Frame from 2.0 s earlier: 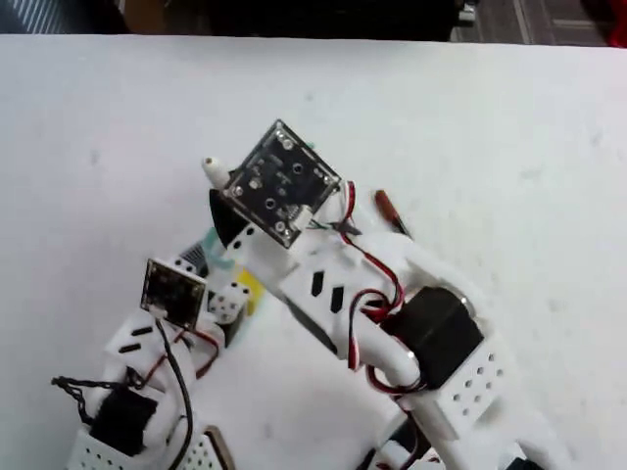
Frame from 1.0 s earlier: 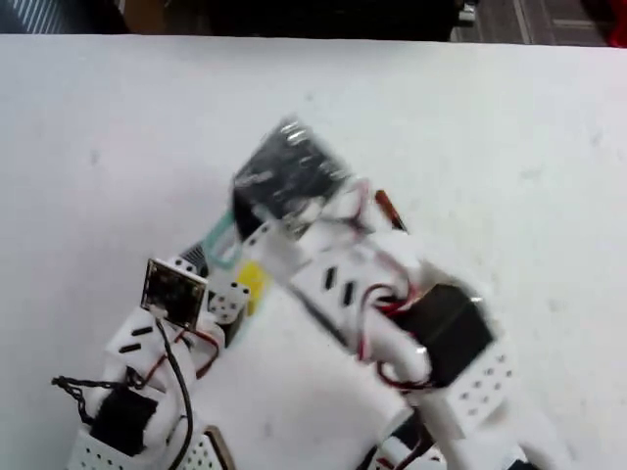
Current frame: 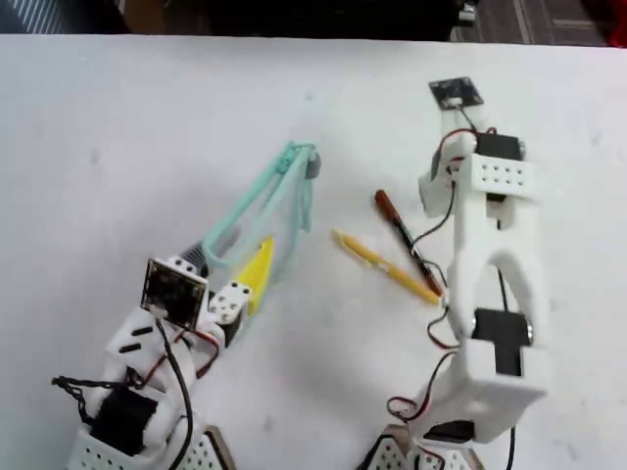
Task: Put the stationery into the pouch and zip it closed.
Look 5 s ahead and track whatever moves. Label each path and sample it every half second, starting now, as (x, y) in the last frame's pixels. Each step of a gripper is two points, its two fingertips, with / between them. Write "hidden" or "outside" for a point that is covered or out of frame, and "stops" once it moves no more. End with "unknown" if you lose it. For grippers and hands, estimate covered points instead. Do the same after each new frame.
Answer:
right gripper: (431, 189)/(467, 183) (413, 211)/(447, 202) (400, 228)/(433, 216) (396, 234)/(430, 222) (393, 235)/(425, 222) (382, 236)/(413, 219) (382, 237)/(408, 222) (385, 234)/(400, 226) stops

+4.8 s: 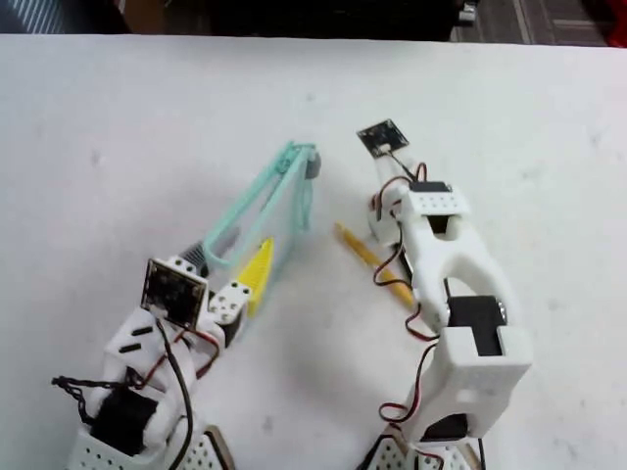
red-capped pen: (398, 246) (398, 246) (402, 220) (409, 181) (400, 202) (394, 202) (296, 189) (231, 189) (232, 196) (233, 204) hidden
translucent teal zipper pouch: (263, 223) (263, 223) (263, 223) (263, 223) (263, 223) (269, 226) (274, 230) (273, 231) (269, 230) stops
left gripper: (238, 227)/(271, 236) (238, 227)/(271, 236) (238, 227)/(271, 236) (238, 227)/(271, 236) (238, 227)/(271, 236) (245, 230)/(280, 242) (253, 238)/(288, 253) (254, 241)/(288, 257) (251, 239)/(285, 255) stops
right gripper: (386, 233)/(398, 227) (386, 233)/(398, 227) (390, 206)/(402, 200) (393, 161)/(409, 154) (379, 183)/(402, 171) (372, 191)/(401, 177) (269, 182)/(294, 164) (203, 183)/(224, 163) (208, 190)/(228, 173) (214, 197)/(232, 182) (223, 200)/(249, 171)

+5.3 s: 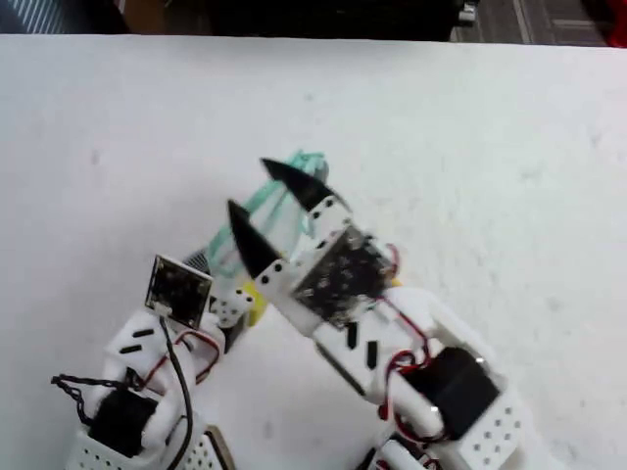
translucent teal zipper pouch: (266, 228) (266, 228) (266, 228) (265, 228) (258, 226) stops
left gripper: (248, 237)/(282, 253) (248, 237)/(282, 253) (248, 237)/(282, 253) (245, 236)/(280, 251) (234, 232)/(271, 245) (228, 227)/(267, 240) stops
right gripper: (229, 200)/(262, 159) (376, 124)/(421, 104) (372, 190)/(411, 181) (372, 212)/(407, 201) (361, 225)/(395, 215) (358, 242)/(390, 230) (359, 255)/(391, 242) (360, 253)/(378, 243) (359, 250)/(370, 243) (359, 250)/(371, 243) (364, 248)/(375, 241)

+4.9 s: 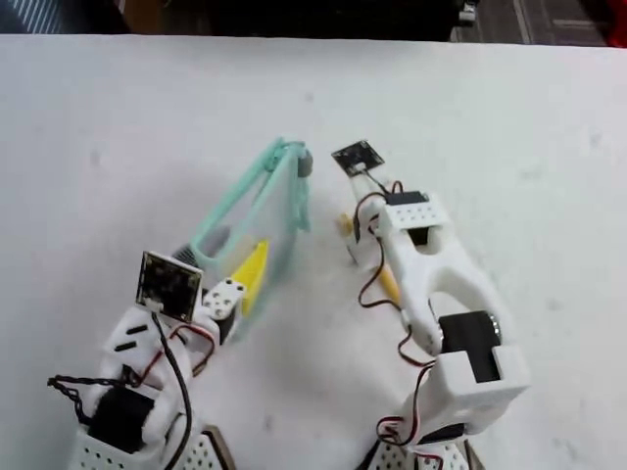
yellow pen: (376, 265) (391, 257) (393, 248) (404, 229) (379, 161) (300, 149) (197, 165) (154, 162) (185, 199) hidden hidden
left gripper: (228, 227)/(267, 240) (228, 227)/(267, 240) (228, 227)/(267, 240) (228, 227)/(267, 240) (228, 227)/(267, 238) (228, 227)/(267, 239) (228, 227)/(267, 240) (228, 227)/(267, 240) (228, 229)/(266, 242) (228, 228)/(266, 241) (242, 234)/(278, 250)
right gripper: (360, 250)/(371, 243) (377, 239)/(389, 234) (379, 228)/(392, 222) (390, 210)/(405, 203) (366, 158)/(385, 150) (284, 151)/(306, 136) (182, 169)/(202, 152) (142, 169)/(161, 151) (168, 200)/(183, 183) (205, 185)/(249, 127) (228, 197)/(275, 159)

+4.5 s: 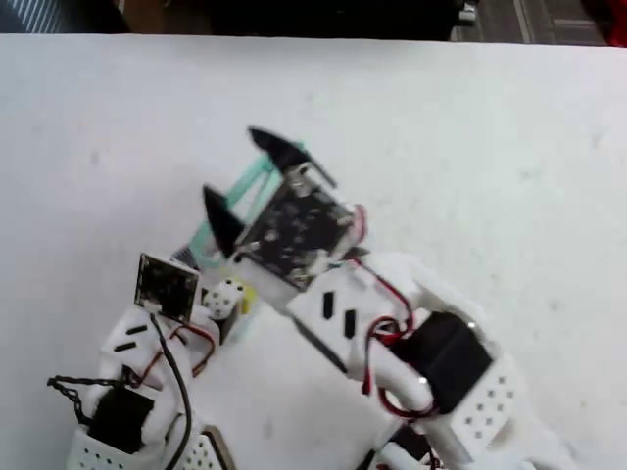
translucent teal zipper pouch: (254, 225) (264, 228) (273, 231) (271, 231) (262, 223) (302, 191) (292, 207) (284, 222) (296, 242) (313, 243) (316, 237)
left gripper: (228, 228)/(266, 241) (242, 234)/(278, 250) (255, 240)/(289, 259) (255, 242)/(292, 262) (244, 258)/(296, 285) (193, 231)/(252, 248) (179, 205)/(227, 211) (179, 201)/(222, 205) (76, 204)/(116, 188) (158, 219)/(199, 218) (217, 233)/(259, 248)
right gripper: (205, 185)/(249, 127) (228, 197)/(275, 159) (252, 208)/(301, 191) (257, 215)/(290, 210) (253, 219)/(271, 214) (297, 197)/(309, 189) (303, 217)/(311, 205) (299, 231)/(305, 218) (315, 247)/(319, 231) (333, 252)/(336, 234) (330, 241)/(333, 223)

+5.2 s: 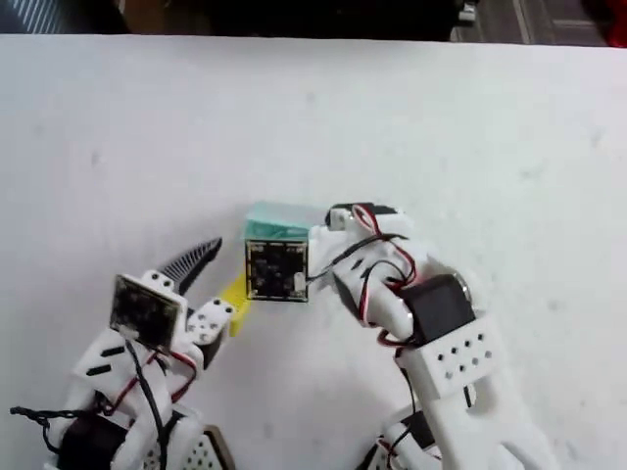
translucent teal zipper pouch: (315, 234) (317, 272) (319, 270) (321, 258) (309, 237) (303, 225) (305, 237) (298, 238) (292, 233) stops
left gripper: (221, 238)/(263, 257) (239, 249)/(277, 305) (251, 256)/(281, 306) (261, 262)/(282, 294) (260, 261)/(279, 287) (261, 253)/(280, 277) (269, 255)/(295, 281) (266, 258)/(294, 272) (262, 257)/(287, 263) stops
right gripper: (323, 234)/(326, 216) (322, 265)/(326, 243) (320, 268)/(324, 233) (318, 263)/(321, 215) (318, 247)/(323, 185) (327, 233)/(335, 166) (337, 227)/(361, 170) (316, 256)/(347, 210) (280, 289)/(303, 247) (267, 290)/(284, 254) (269, 277)/(282, 252)

